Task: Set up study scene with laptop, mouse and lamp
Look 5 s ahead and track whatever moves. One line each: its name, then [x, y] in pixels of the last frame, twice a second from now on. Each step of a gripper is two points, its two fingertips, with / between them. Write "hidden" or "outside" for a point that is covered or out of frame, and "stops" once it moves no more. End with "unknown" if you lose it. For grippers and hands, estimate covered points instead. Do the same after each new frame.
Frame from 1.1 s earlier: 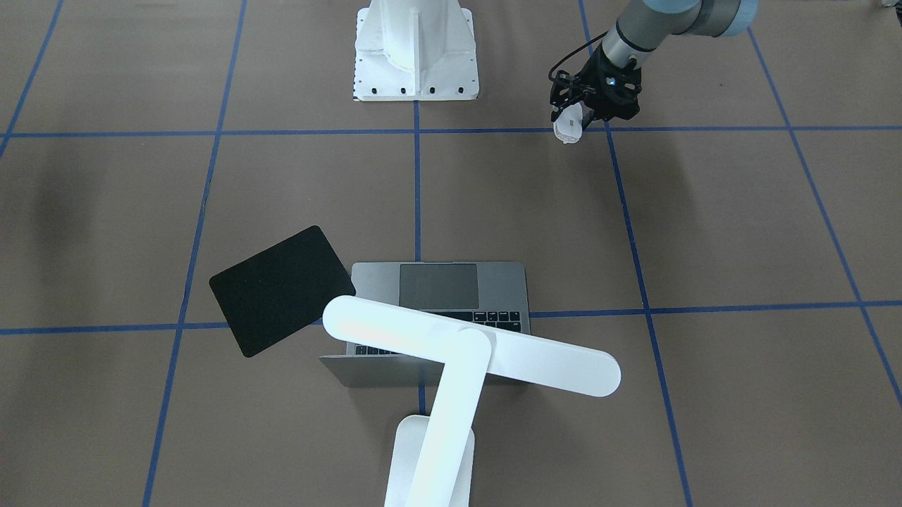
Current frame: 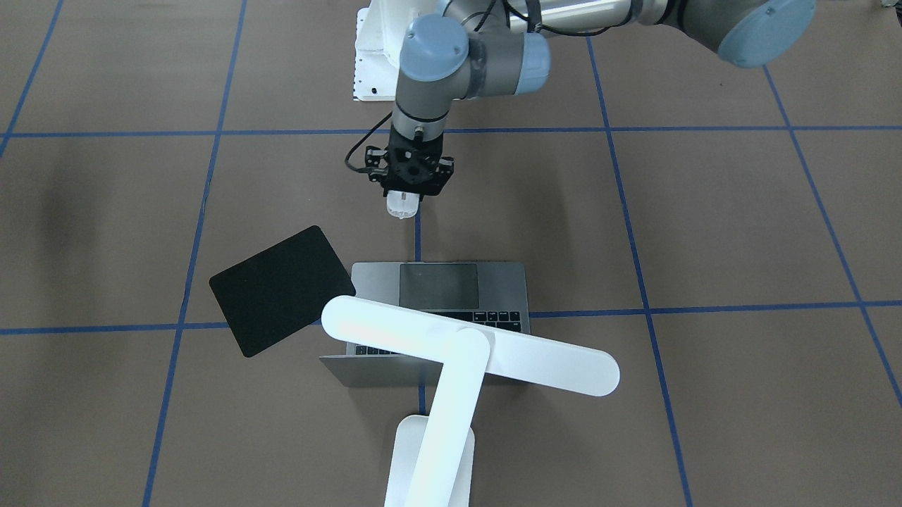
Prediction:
white computer mouse: [403, 200] [358, 235] [313, 270] [289, 289] [288, 284] [287, 278] stops
robot's left gripper: [406, 205]/[375, 202] [343, 253]/[310, 252] [311, 280]/[277, 280] [303, 286]/[269, 286] [303, 279]/[270, 279] [304, 275]/[270, 275] [306, 271]/[254, 271] [347, 276]/[289, 274] [550, 289]/[496, 280] [790, 301]/[734, 283] [897, 283]/[840, 267]

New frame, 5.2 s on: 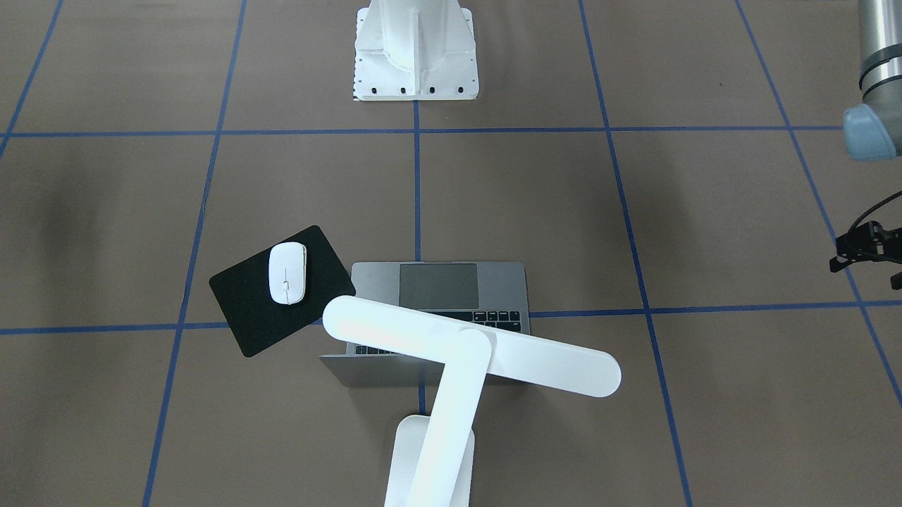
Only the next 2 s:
robot's left gripper: outside/[850, 263] outside/[854, 252] outside/[867, 242] outside/[876, 241] outside/[876, 241]

